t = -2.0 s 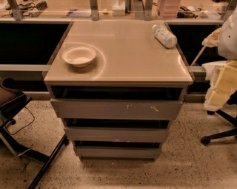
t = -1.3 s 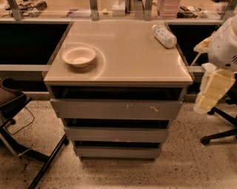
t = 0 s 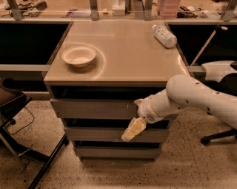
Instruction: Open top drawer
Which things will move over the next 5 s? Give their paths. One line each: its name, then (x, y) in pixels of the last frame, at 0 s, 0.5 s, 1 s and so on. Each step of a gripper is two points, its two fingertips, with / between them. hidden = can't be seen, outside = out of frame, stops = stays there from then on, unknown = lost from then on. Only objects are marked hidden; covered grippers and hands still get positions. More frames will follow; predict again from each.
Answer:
robot gripper: (135, 102)/(125, 139) (137, 100)/(126, 137) (141, 95)/(127, 130) (145, 92)/(129, 124) (141, 94)/(126, 127) (132, 102)/(122, 133) (130, 103)/(121, 134) (130, 104)/(122, 127) (131, 104)/(126, 116) (132, 106)/(126, 114) (132, 107)/(126, 115)

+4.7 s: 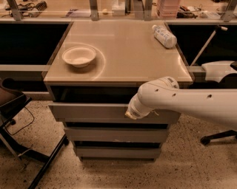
gray top drawer: (117, 107) (117, 108) (117, 108) (117, 110) (117, 112) (117, 114) (117, 115) (117, 116) (117, 118) (117, 119) (117, 121)
robot gripper: (132, 106)/(127, 114) (131, 107)/(126, 115) (131, 108)/(126, 116) (130, 111)/(125, 119) (131, 114)/(125, 121) (131, 117)/(125, 125) (132, 120)/(126, 128) (132, 122)/(126, 131) (133, 125)/(126, 133) (133, 128)/(126, 136) (133, 131)/(127, 140)

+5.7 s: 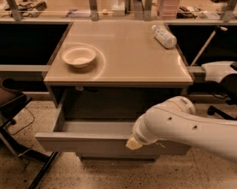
gray top drawer: (116, 124) (117, 124) (117, 126) (117, 127) (117, 128) (116, 129) stops
robot gripper: (134, 136)/(127, 145) (134, 138)/(127, 146) (135, 140)/(127, 149) (135, 142)/(128, 151) (135, 144)/(128, 154) (135, 146)/(127, 156) (135, 147)/(128, 157) (135, 148)/(128, 158) stops

